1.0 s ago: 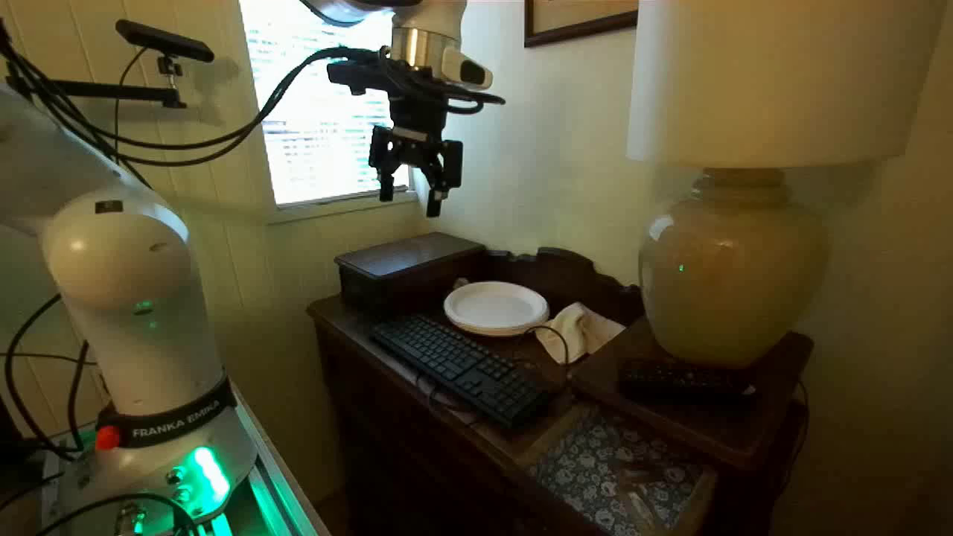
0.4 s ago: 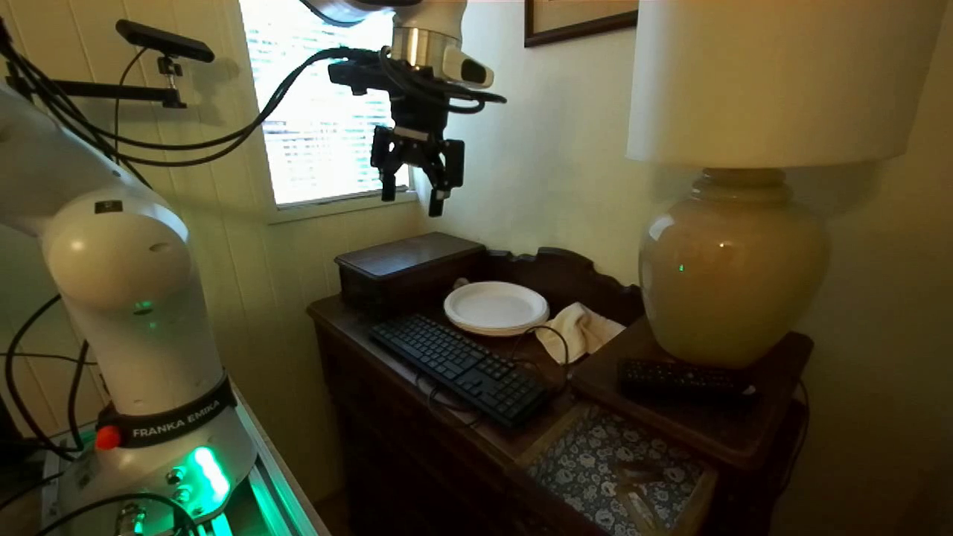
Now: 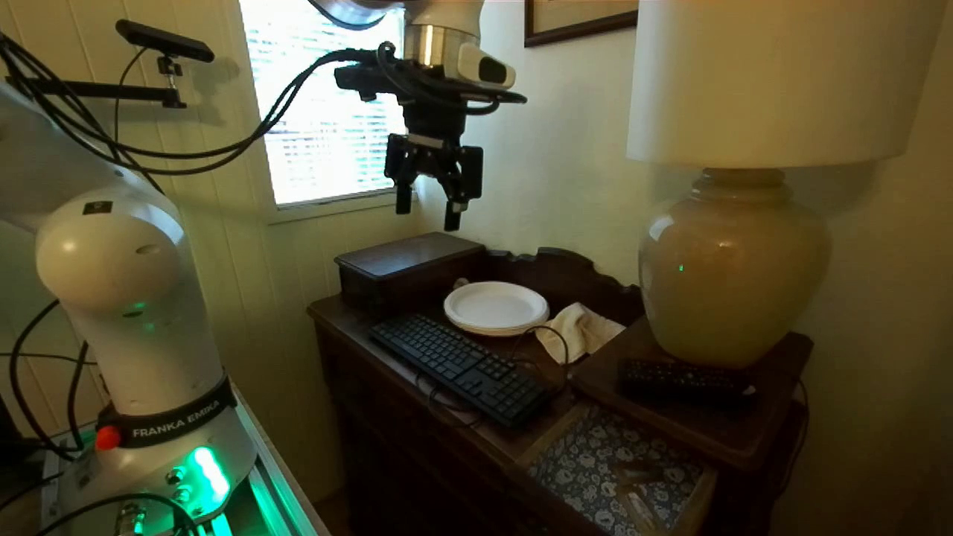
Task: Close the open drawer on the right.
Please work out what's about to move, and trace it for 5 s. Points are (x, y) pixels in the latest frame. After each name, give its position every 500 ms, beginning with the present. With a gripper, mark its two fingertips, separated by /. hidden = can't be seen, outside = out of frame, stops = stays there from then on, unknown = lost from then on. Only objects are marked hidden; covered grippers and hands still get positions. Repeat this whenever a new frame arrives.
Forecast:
gripper: (452, 231)/(407, 216) (497, 315)/(449, 287) (504, 329)/(456, 299) (509, 358)/(459, 324) (512, 440)/(462, 392) (530, 510)/(484, 462) (547, 509)/(529, 493) (539, 499)/(538, 498) (544, 487)/(543, 486) (523, 493)/(522, 492) (525, 516)/(524, 515)

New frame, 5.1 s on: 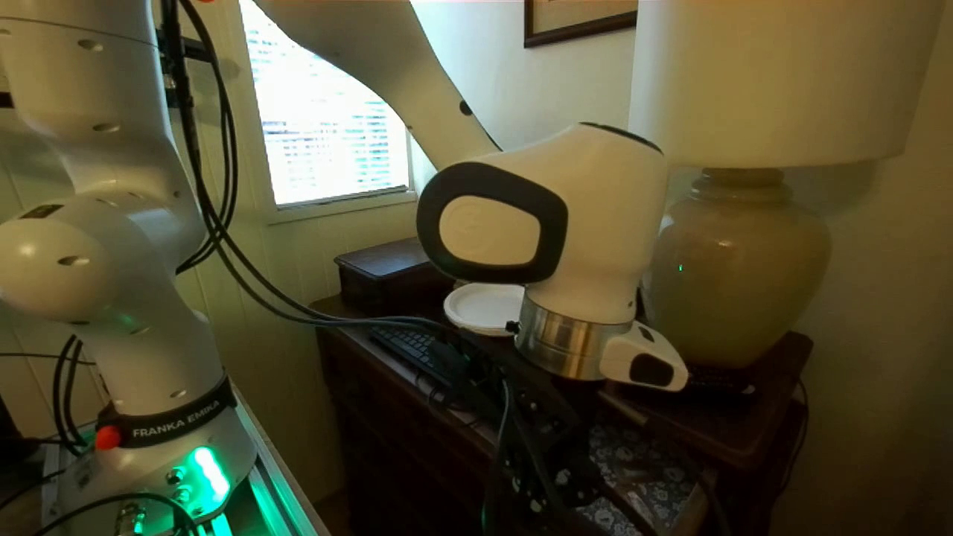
wooden drawer with floral lining: (614, 475) (614, 475) (614, 475) (621, 471) (646, 457) (650, 455) stops
gripper: (525, 520)/(525, 519) (529, 525)/(528, 524) (539, 530)/(538, 530) (572, 505)/(571, 505) (596, 472)/(595, 472) (618, 449)/(618, 448) (621, 446)/(621, 446) (620, 449)/(619, 449) (602, 478)/(602, 477) (545, 397)/(535, 390) (493, 262)/(469, 247)

